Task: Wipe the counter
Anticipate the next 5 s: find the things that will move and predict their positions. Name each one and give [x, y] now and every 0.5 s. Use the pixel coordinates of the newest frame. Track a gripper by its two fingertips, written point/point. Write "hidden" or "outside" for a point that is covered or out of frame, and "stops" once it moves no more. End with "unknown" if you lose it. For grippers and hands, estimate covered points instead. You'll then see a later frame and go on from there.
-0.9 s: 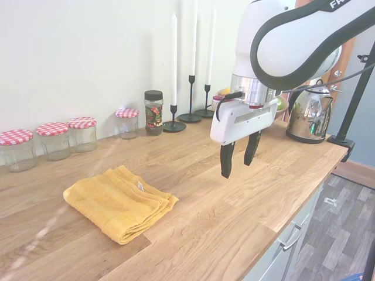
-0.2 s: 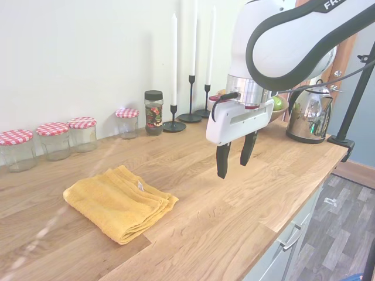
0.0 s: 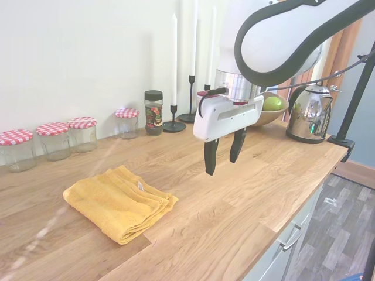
yellow folded towel: [120, 203] [120, 203] [120, 203] [120, 203] [120, 203] [120, 203] [121, 203] [122, 201] [135, 194] [163, 179] [196, 158]
robot gripper: [210, 175]/[233, 162] [159, 180]/[187, 164] [111, 184]/[144, 167] [86, 190]/[121, 172] [88, 204]/[121, 187] [88, 204]/[120, 187] [93, 202]/[115, 188] [99, 198]/[110, 189] [114, 191]/[121, 183] [143, 174]/[149, 167] [179, 152]/[185, 146]

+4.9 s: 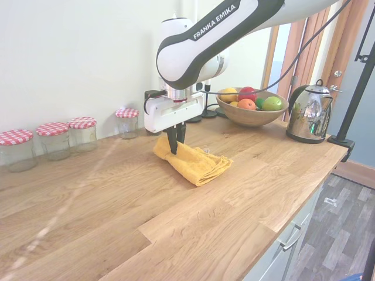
yellow folded towel: [192, 160] [214, 149] [241, 144] [245, 143] [237, 145] [214, 156] [182, 177] [142, 198] [131, 205] [127, 207] [126, 208]
robot gripper: [174, 154]/[180, 148] [197, 145]/[203, 140] [225, 139]/[230, 135] [229, 140]/[235, 135] [222, 142]/[228, 137] [197, 152]/[203, 147] [161, 174]/[168, 167] [118, 195]/[126, 187] [106, 201]/[115, 191] [101, 203]/[112, 192] [97, 201]/[120, 186]

